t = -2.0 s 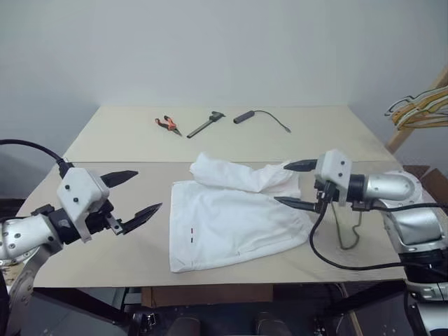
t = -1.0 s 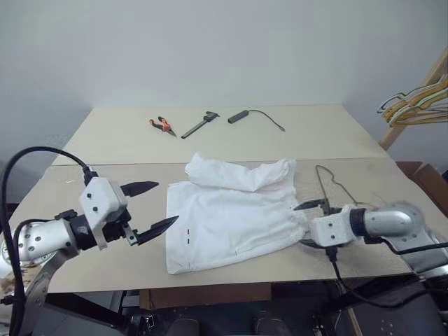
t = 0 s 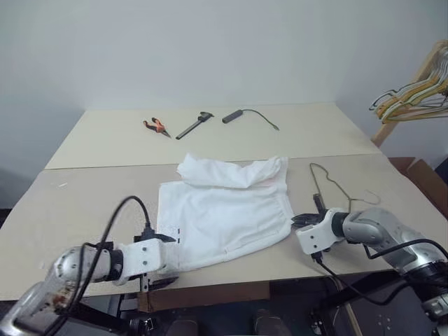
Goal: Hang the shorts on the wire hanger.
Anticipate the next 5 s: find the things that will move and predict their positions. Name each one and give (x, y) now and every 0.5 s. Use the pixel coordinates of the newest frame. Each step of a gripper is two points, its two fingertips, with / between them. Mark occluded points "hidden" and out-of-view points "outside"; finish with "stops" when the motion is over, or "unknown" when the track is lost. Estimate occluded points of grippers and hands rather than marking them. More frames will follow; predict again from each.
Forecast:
white shorts: (222, 212) (219, 210) (218, 197) (206, 63) (210, 136) (203, 194) (196, 217) (197, 225) (200, 230) (197, 231) (192, 233)
olive green wire hanger: (339, 204) (335, 203) (333, 202) (332, 195) (310, 189) (309, 188) (311, 192) (317, 194) (322, 196) (320, 193) (303, 179)
left gripper: (176, 240)/(179, 277) (174, 249)/(174, 253) (163, 220)/(163, 223) outside (160, 144)/(162, 146) (152, 247)/(153, 251) (150, 297)/(152, 302) (158, 255)/(161, 267) (165, 196)/(169, 216) (189, 184)/(193, 205) (195, 177)/(200, 196)
right gripper: (290, 219)/(291, 224) (288, 220)/(289, 225) (281, 208)/(282, 213) (294, 8)/(296, 10) (277, 136)/(276, 139) (269, 192)/(270, 196) (267, 211)/(268, 216) (289, 212)/(291, 217) (318, 212)/(320, 216) (324, 221)/(326, 225) (320, 201)/(321, 204)

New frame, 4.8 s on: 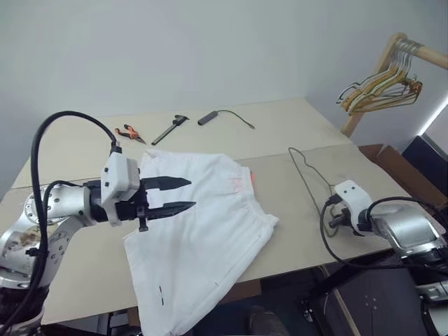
white shorts: (195, 232) (188, 236) (183, 239) (181, 239) (183, 239) (191, 234) (197, 231) stops
olive green wire hanger: (320, 189) (277, 164) (247, 147) (241, 143) (241, 149) (241, 167) (244, 177) (248, 180) (263, 187) (284, 190) (300, 192)
left gripper: (192, 182)/(197, 203) (200, 168)/(205, 185) (208, 168)/(213, 181) (211, 180)/(215, 190) (206, 183)/(207, 186) (201, 190)/(202, 194) (202, 193)/(203, 199) (205, 192)/(206, 204) (194, 183)/(199, 206) (188, 181)/(197, 208) (183, 181)/(195, 213)
right gripper: (328, 222)/(330, 225) (308, 169)/(307, 173) (293, 134)/(291, 138) (288, 129)/(286, 133) (285, 135)/(283, 145) (280, 155)/(279, 176) (278, 174)/(278, 194) (281, 189)/(280, 197) (295, 205)/(294, 209) (304, 218)/(303, 221) (311, 228)/(310, 231)

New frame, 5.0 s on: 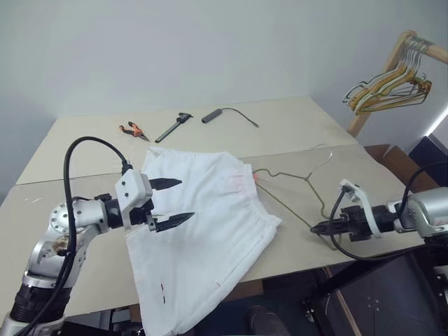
white shorts: (199, 230) (201, 230) (203, 230) (206, 228) (214, 216) (209, 203) (202, 211) (197, 216) (194, 218) (193, 219) (192, 222)
olive green wire hanger: (300, 192) (285, 186) (270, 180) (264, 181) (268, 151) (234, 126) (218, 144) (210, 150) (208, 148) stops
left gripper: (183, 181)/(195, 213) (180, 183)/(193, 215) (178, 185)/(191, 217) (177, 186)/(191, 219) (175, 182)/(189, 215) (158, 139)/(167, 178) (168, 138)/(166, 173) (171, 153)/(170, 168) (172, 166)/(174, 168) (171, 169)/(173, 171) (171, 173)/(173, 175)
right gripper: (311, 228)/(310, 231) (299, 220)/(299, 223) (287, 212)/(287, 215) (277, 211)/(277, 214) (281, 184)/(281, 186) (264, 160)/(264, 162) (255, 172)/(254, 174) (252, 174)/(251, 177) (266, 161)/(260, 175) (286, 147)/(277, 168) (255, 171)/(254, 183)

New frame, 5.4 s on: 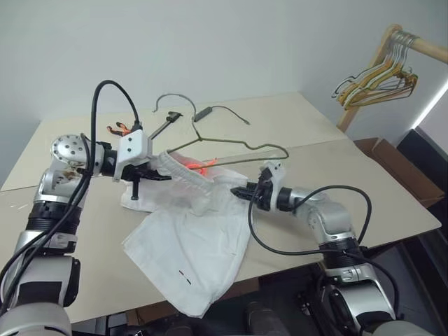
white shorts: (190, 223) (202, 227) (211, 229) (218, 230) (218, 230) (219, 230) (219, 231) (220, 231) (218, 233) stops
olive green wire hanger: (205, 148) (195, 162) (194, 166) (195, 169) (194, 171) (192, 173) (192, 174) (193, 180) (197, 186) (204, 190) (207, 189)
left gripper: (170, 176)/(172, 178) (164, 187)/(166, 189) (166, 192)/(168, 194) (169, 196)/(171, 198) (168, 197)/(170, 199) (167, 198)/(168, 200) (166, 199)/(168, 201) (166, 202)/(167, 204) (167, 204)/(169, 206) (171, 204)/(173, 206) (173, 201)/(175, 202)
right gripper: (230, 190)/(236, 195) (256, 185)/(258, 187) (268, 185)/(269, 188) (275, 186)/(276, 189) (276, 186)/(277, 189) (278, 186)/(278, 189) (278, 187)/(279, 190) (278, 188)/(279, 191) (273, 185)/(272, 192) (261, 172)/(254, 191) (240, 157)/(230, 186)

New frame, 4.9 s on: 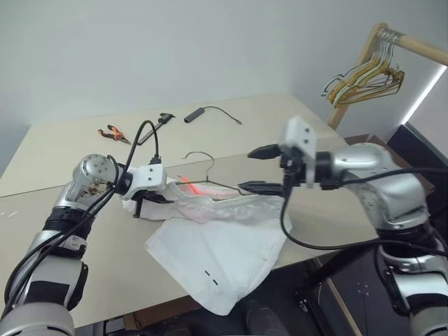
white shorts: (215, 234) (216, 234) (215, 234) (218, 234) (226, 234) (233, 234) (274, 217) (346, 181) (379, 178) (389, 187) (397, 195)
olive green wire hanger: (206, 188) (208, 191) (209, 194) (217, 191) (235, 187) (252, 184) (312, 166) (414, 136) (443, 136) hidden hidden
left gripper: (172, 201)/(174, 202) (173, 202)/(176, 204) (174, 202)/(176, 204) (176, 190)/(179, 196) (174, 165)/(179, 182) (173, 139)/(179, 168) (194, 113)/(205, 146) (224, 83)/(239, 117) (227, 85)/(242, 122) (226, 91)/(240, 128) (226, 96)/(240, 134)
right gripper: (247, 155)/(237, 185) (242, 169)/(234, 197) (260, 195)/(255, 212) (252, 214)/(250, 218) (264, 217)/(264, 220) (277, 219)/(277, 223) (319, 209)/(319, 213) (386, 182)/(386, 186) (414, 160)/(415, 162) (427, 172)/(428, 174) (437, 182)/(438, 185)

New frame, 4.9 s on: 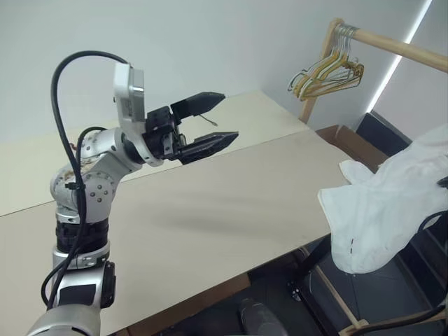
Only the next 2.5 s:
white shorts: (396, 195) (398, 196) (401, 198) (404, 211) (409, 232) (414, 253)
left gripper: (226, 96)/(239, 133) (227, 98)/(240, 136) (229, 101)/(241, 139) (213, 119)/(226, 155) (187, 148)/(203, 179) (161, 176)/(181, 204)
right gripper: (437, 182)/(438, 185) outside outside outside outside (253, 155)/(244, 186)

